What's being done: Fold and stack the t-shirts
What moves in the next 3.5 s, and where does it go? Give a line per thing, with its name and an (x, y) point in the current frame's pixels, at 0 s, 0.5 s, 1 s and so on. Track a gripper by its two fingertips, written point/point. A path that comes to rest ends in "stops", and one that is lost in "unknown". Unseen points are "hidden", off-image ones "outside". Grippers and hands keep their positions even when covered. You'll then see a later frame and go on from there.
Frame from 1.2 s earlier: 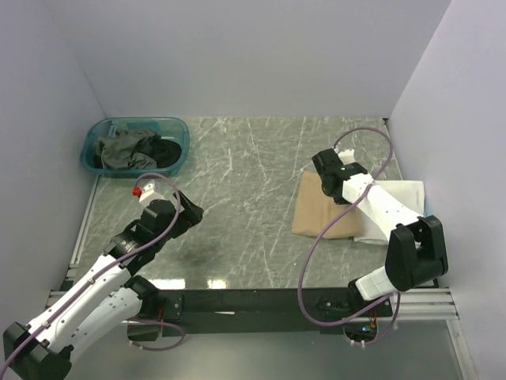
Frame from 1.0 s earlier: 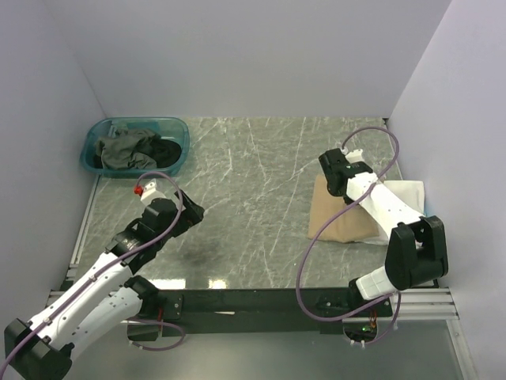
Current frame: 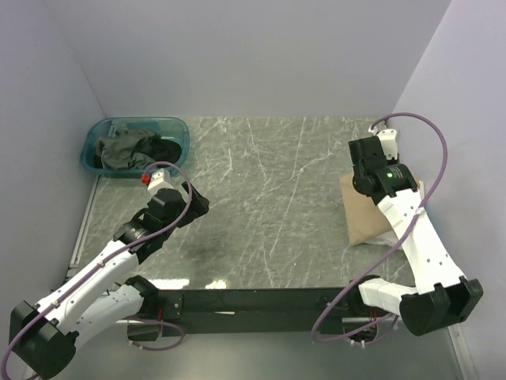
folded tan t-shirt: (380, 208) (385, 209) (388, 209) (391, 209) (397, 214) stops
robot's left gripper: (184, 212)/(207, 201) (182, 210)/(205, 199) (181, 210)/(205, 199) (181, 210)/(204, 198) (181, 210)/(204, 198) (180, 210)/(204, 198) (177, 210)/(199, 197) (160, 217)/(179, 199)
robot's right gripper: (396, 185)/(396, 185) (401, 182)/(401, 182) (399, 180)/(399, 180) (413, 180)/(413, 180) (401, 190)/(427, 188) (392, 173)/(420, 181) (356, 167)/(381, 178) (328, 189)/(347, 193)

